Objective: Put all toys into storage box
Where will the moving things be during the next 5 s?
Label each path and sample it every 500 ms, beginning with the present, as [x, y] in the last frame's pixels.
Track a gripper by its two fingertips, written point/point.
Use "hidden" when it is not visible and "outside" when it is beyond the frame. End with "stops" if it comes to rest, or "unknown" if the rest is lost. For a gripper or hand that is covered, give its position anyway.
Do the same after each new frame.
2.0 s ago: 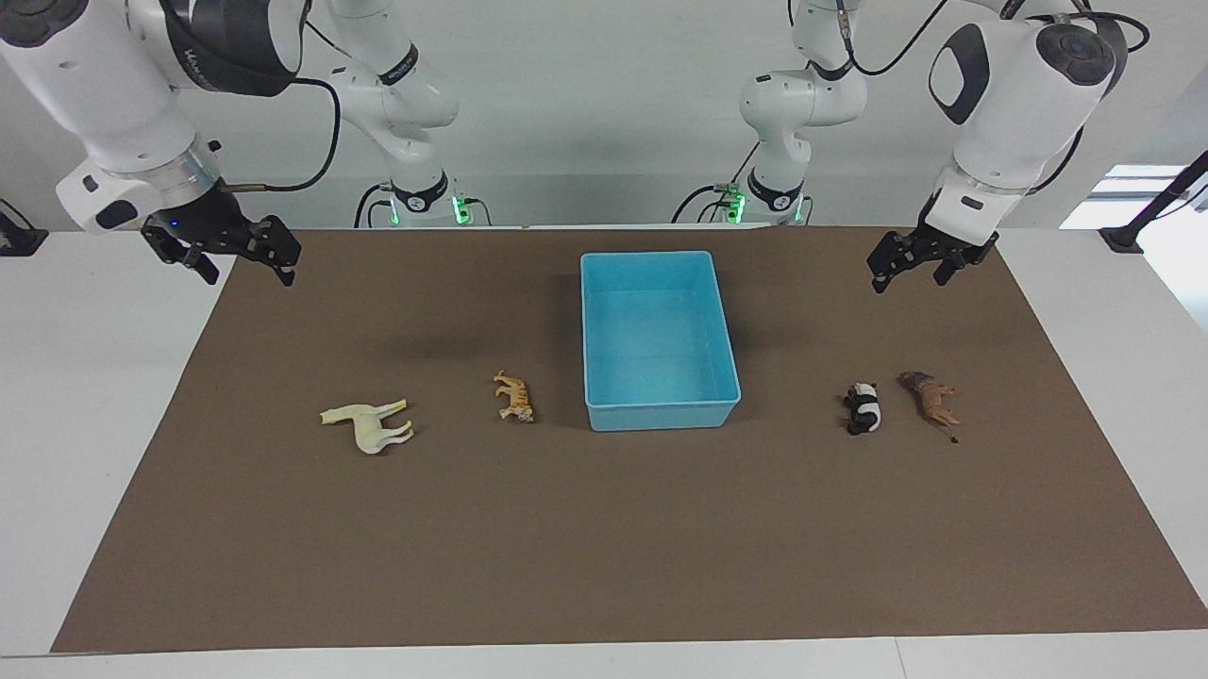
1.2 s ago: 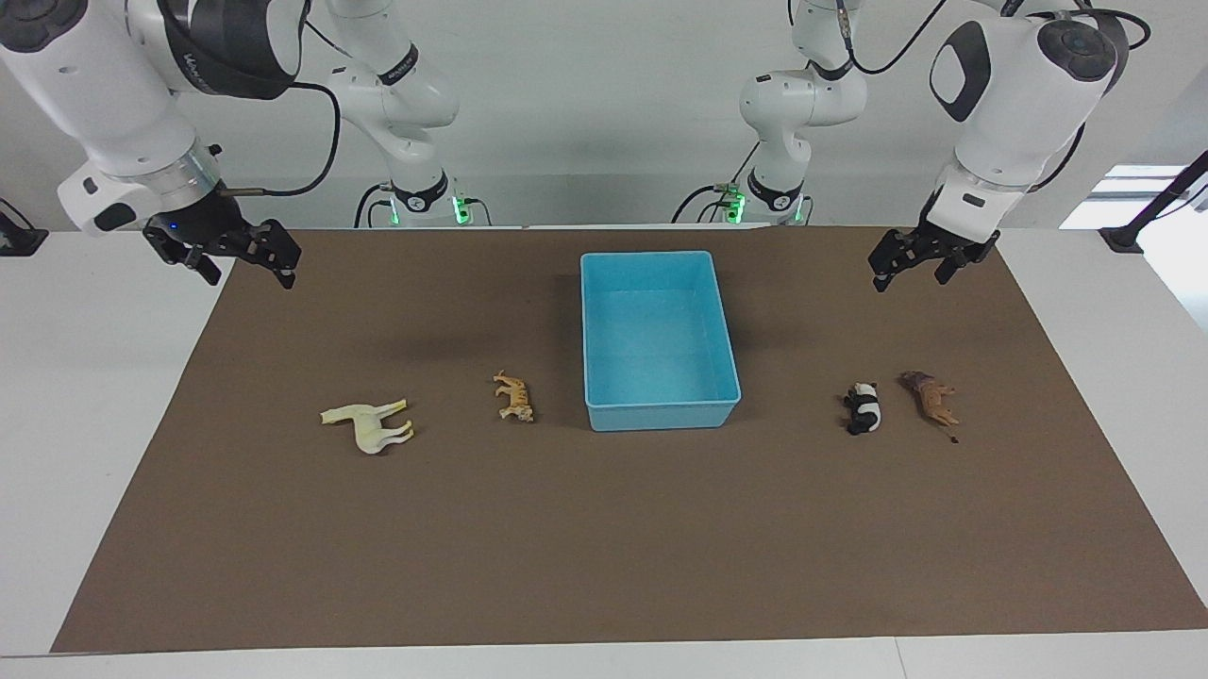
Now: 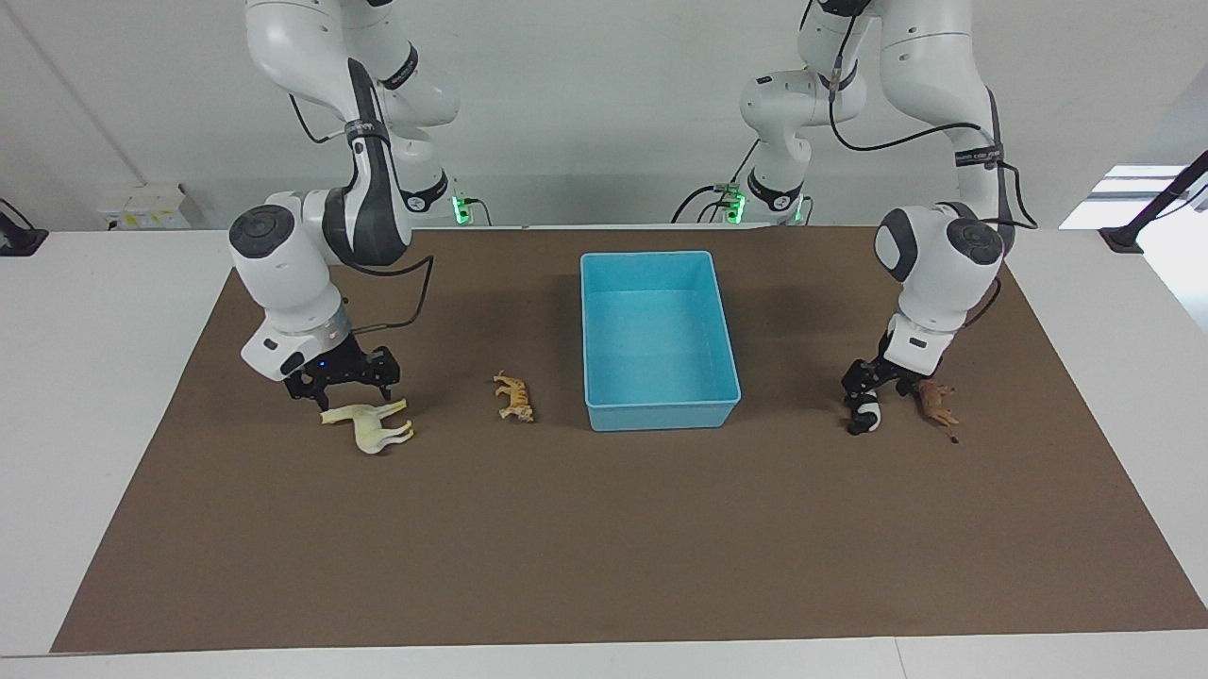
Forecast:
cream toy horse: [372, 426] [372, 426] [374, 430] [360, 430] [339, 380] [413, 339] [576, 322] [649, 335] [650, 370] [644, 383] [644, 383]
black and white toy panda: [863, 407] [863, 408] [868, 413] [823, 383] [701, 341] [664, 337] stops
robot's left gripper: [849, 404]/[894, 394] [837, 406]/[881, 397] [848, 411]/[877, 405] [804, 381]/[833, 370] [646, 319]/[675, 307] [693, 326]/[737, 303] [887, 346]/[935, 329] [920, 386]/[967, 374] [929, 394]/[975, 384] [921, 398]/[967, 389] [916, 401]/[960, 392]
robot's right gripper: [334, 415]/[390, 405] [341, 437]/[394, 426] [358, 441]/[386, 435] [344, 439]/[370, 433] [313, 366]/[343, 361] [353, 345]/[383, 341] [565, 315]/[591, 312] [643, 351]/[667, 349] [612, 342]/[666, 343] [476, 397]/[537, 396] [471, 427]/[526, 421]

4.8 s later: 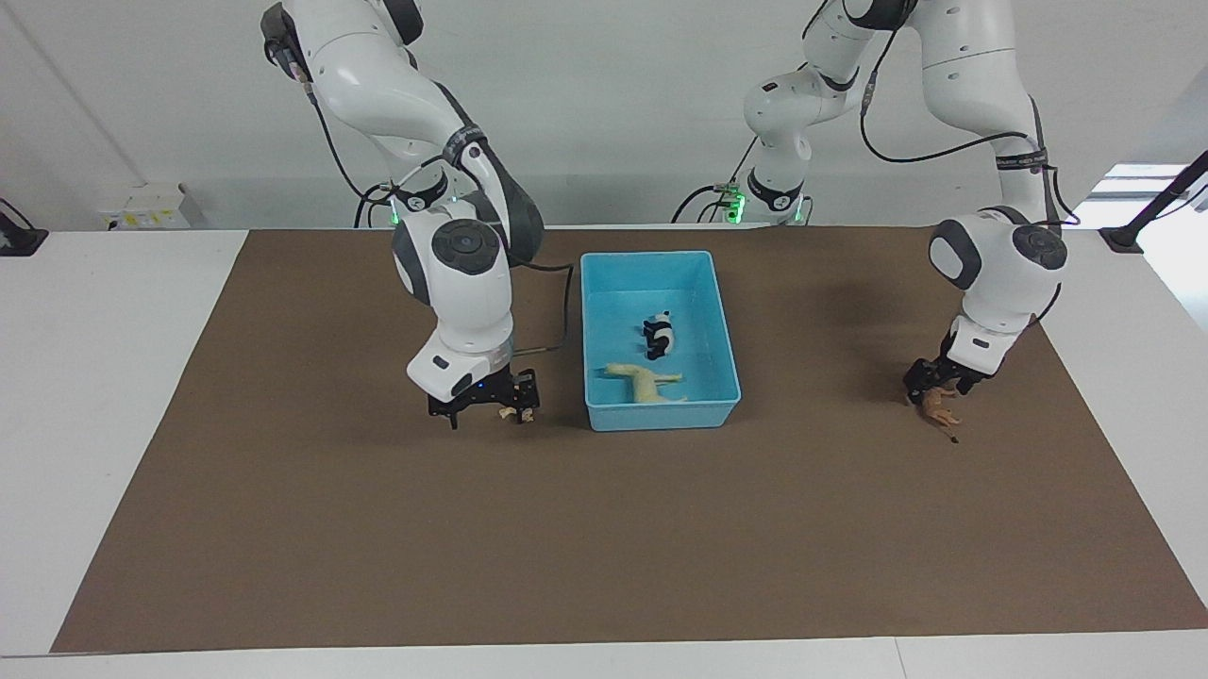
orange toy tiger: [515, 398] [515, 398] [515, 398] [515, 399] [504, 392] [495, 379] [510, 366] [620, 328] [676, 335] [679, 350] [678, 350]
brown toy lion: [932, 400] [934, 401] [938, 402] [944, 398] [820, 366] [703, 352] [694, 366] stops
robot's left gripper: [917, 400]/[962, 391] [916, 401]/[958, 393] [926, 404]/[944, 400] [920, 401]/[938, 396] [775, 365]/[792, 354] [679, 345]/[711, 329] [739, 318]/[786, 296] [860, 285]/[914, 269] [892, 285]/[947, 273] stops
robot's right gripper: [461, 427]/[518, 422] [482, 419]/[534, 412] [491, 413]/[541, 407] [501, 412]/[531, 408] [489, 405]/[521, 403] [474, 380]/[510, 380] [511, 364]/[547, 363] [633, 308]/[667, 303] [640, 333]/[694, 329] [531, 382]/[593, 380] [346, 396]/[411, 405]

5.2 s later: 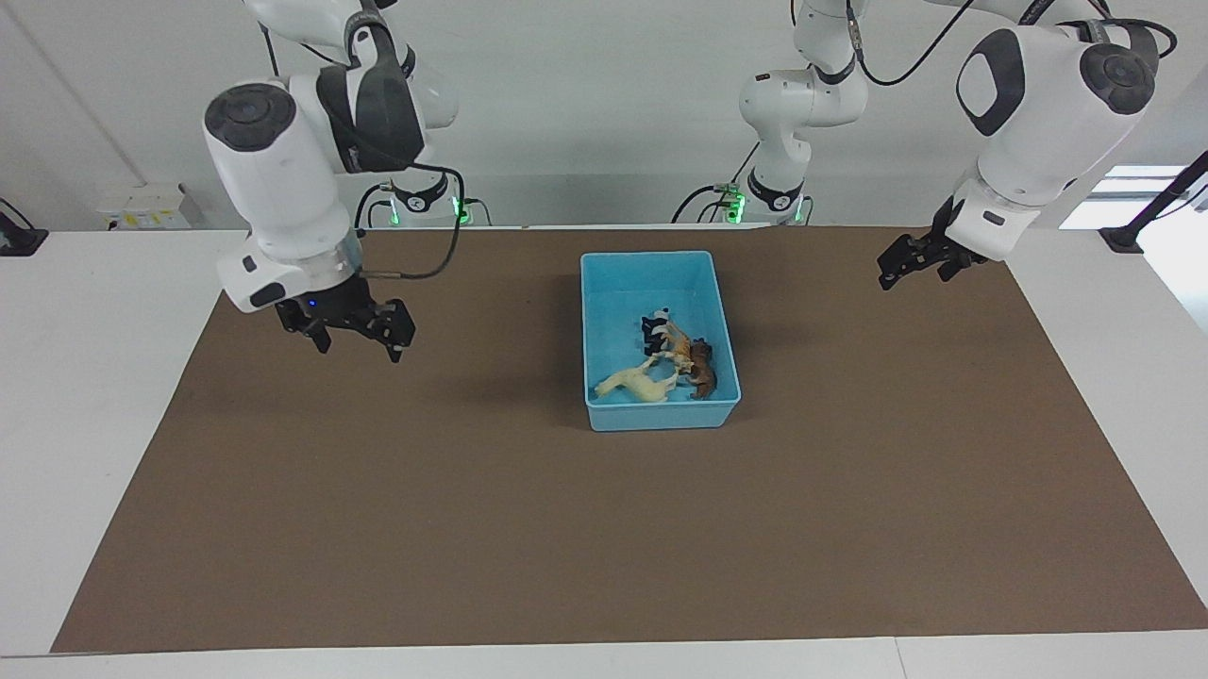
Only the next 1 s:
robot's right gripper: [325, 345]/[391, 354] [254, 270]/[320, 275] [242, 265]/[306, 272]

